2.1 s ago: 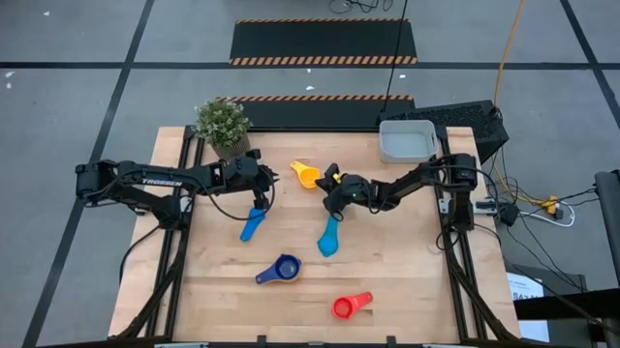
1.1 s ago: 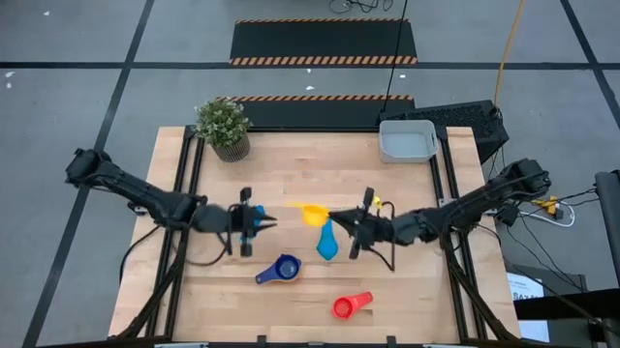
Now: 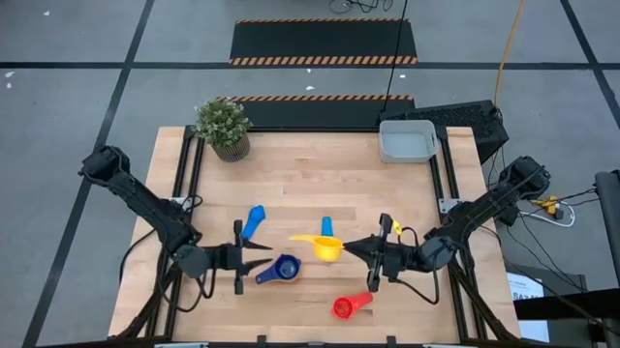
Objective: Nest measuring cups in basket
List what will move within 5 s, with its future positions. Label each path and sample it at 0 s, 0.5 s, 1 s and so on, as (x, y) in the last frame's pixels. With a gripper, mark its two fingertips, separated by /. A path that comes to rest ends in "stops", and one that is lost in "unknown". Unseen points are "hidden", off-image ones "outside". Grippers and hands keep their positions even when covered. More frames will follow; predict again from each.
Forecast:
yellow measuring cup: (323, 246) (315, 252) (308, 248) (304, 246) (304, 245) (304, 245) (304, 245) (304, 245) (298, 256) (286, 264) (278, 280)
robot's left gripper: (273, 249)/(273, 259) (272, 242)/(274, 262) (272, 241)/(274, 261) (270, 234)/(274, 254) (269, 231)/(273, 251) (273, 234)/(275, 243) (274, 235)/(275, 241) (275, 238)/(275, 239) (272, 243)/(272, 244) (255, 253)/(255, 254) (243, 261)/(243, 262)
robot's right gripper: (344, 246)/(344, 245) (335, 248)/(335, 248) (328, 240)/(328, 240) (325, 240)/(325, 240) (326, 239)/(326, 239) (326, 238)/(326, 238) (326, 238)/(326, 238) (326, 238)/(326, 238) (325, 241)/(325, 238) (322, 248)/(323, 240) (329, 245)/(329, 237)

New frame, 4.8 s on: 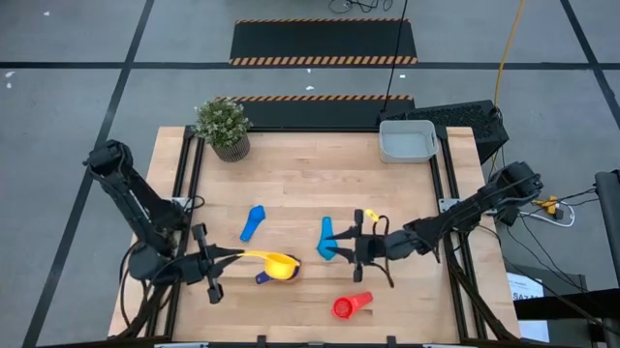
yellow measuring cup: (275, 264) (283, 304) (286, 322) (290, 302) (294, 287) (289, 278) (284, 270) (283, 267) stops
robot's left gripper: (245, 253)/(245, 254) (252, 290)/(252, 291) (256, 308)/(256, 308) (261, 292)/(261, 293) (268, 280)/(268, 281) (267, 273)/(267, 274) (265, 268)/(265, 269) (265, 266)/(265, 267) (263, 264)/(263, 266) (262, 260)/(262, 267) (252, 257)/(253, 271)
robot's right gripper: (325, 246)/(325, 238) (335, 241)/(336, 233) (342, 257)/(342, 249) stops

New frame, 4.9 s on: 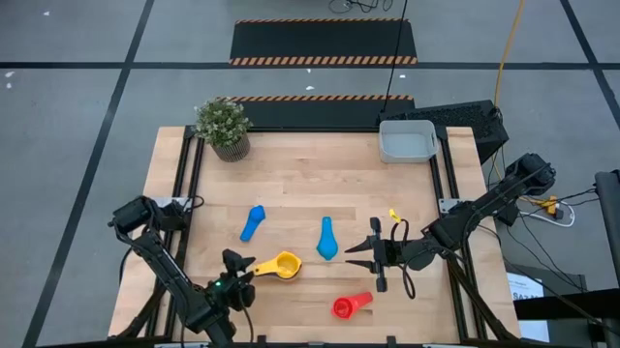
robot's left gripper: (255, 257)/(255, 269) (245, 257)/(247, 271) (254, 266)/(260, 280) (261, 263)/(268, 285) (261, 260)/(267, 279) (261, 265)/(264, 275) (261, 262)/(263, 271) (259, 260)/(263, 274) (259, 264)/(263, 274) (256, 259)/(261, 270) (253, 254)/(260, 269)

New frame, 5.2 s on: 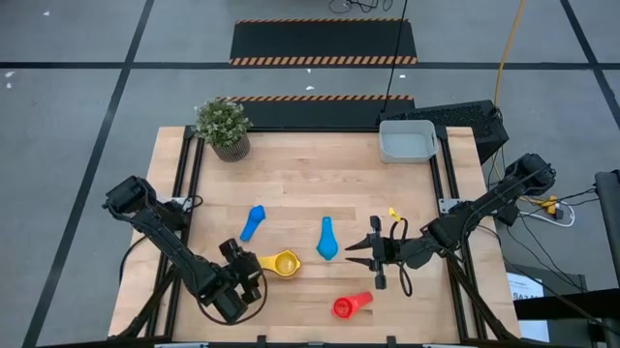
robot's left gripper: (255, 253)/(262, 270) (261, 251)/(269, 275) (260, 251)/(266, 274) (261, 259)/(265, 276) (262, 261)/(265, 269) (261, 260)/(264, 273) (245, 255)/(250, 272) (242, 226)/(249, 241) (243, 222)/(250, 237) stops
robot's right gripper: (345, 258)/(345, 250) (345, 258)/(345, 250) (345, 258)/(345, 250) (345, 258)/(345, 250) (345, 258)/(345, 250) (345, 254)/(345, 246) (332, 225)/(334, 219) (325, 222)/(329, 212) (323, 228)/(324, 217) (324, 230)/(324, 223) (326, 227)/(326, 226)

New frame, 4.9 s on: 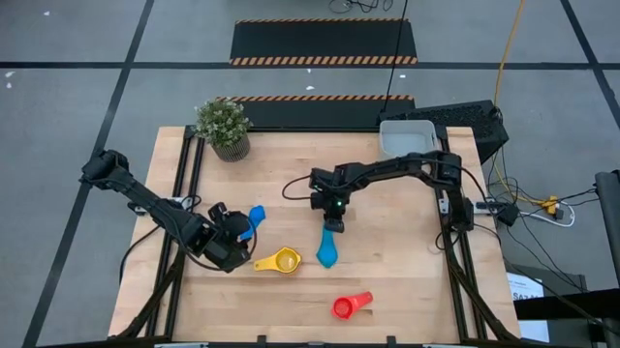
teal measuring cup: (327, 247) (328, 231) (323, 215) (312, 221) (304, 228) (301, 231) (299, 232) (297, 233) (297, 234) (291, 241) (287, 256)
robot's left gripper: (243, 222)/(251, 237) (256, 223)/(263, 238) (262, 221)/(270, 236) (269, 227)/(275, 243) (269, 222)/(275, 239) (279, 216)/(287, 233) (304, 218)/(309, 236) (312, 218)/(316, 235) (313, 225)/(314, 228) (302, 227)/(302, 228) (302, 245)/(302, 246)
robot's right gripper: (326, 228)/(326, 227) (329, 213)/(329, 212) (335, 199)/(335, 199) (328, 214)/(328, 214) (325, 221)/(325, 221) (326, 221)/(326, 221) (315, 227)/(315, 227) (315, 228)/(315, 228) (316, 228)/(316, 228) (324, 240)/(326, 233) (315, 252)/(317, 239)

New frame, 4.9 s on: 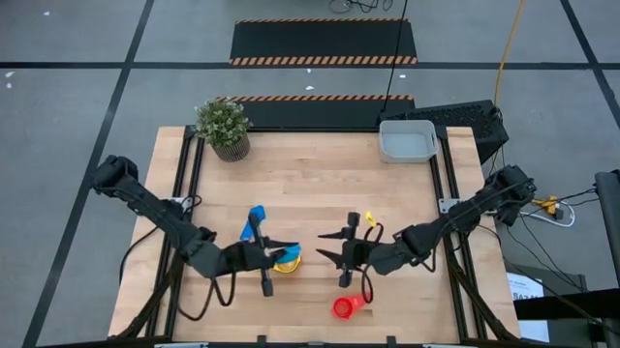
teal measuring cup: (283, 255) (305, 259) (311, 258) (314, 258) (316, 252) (320, 230) (323, 228) (325, 231) stops
robot's left gripper: (300, 243)/(300, 243) (317, 252)/(317, 252) (327, 249)/(327, 249) (327, 250)/(327, 253) (301, 232)/(306, 252) (279, 235)/(284, 255) (279, 225)/(285, 243) (295, 220)/(300, 236) (302, 218)/(306, 233) (306, 225)/(307, 229) (306, 227)/(306, 228)
robot's right gripper: (316, 250)/(318, 238) (313, 260)/(314, 247) (313, 260)/(314, 247) (315, 254)/(315, 253) (321, 244)/(321, 244) (331, 225)/(331, 225) (337, 226)/(337, 226) (340, 230)/(340, 230) stops

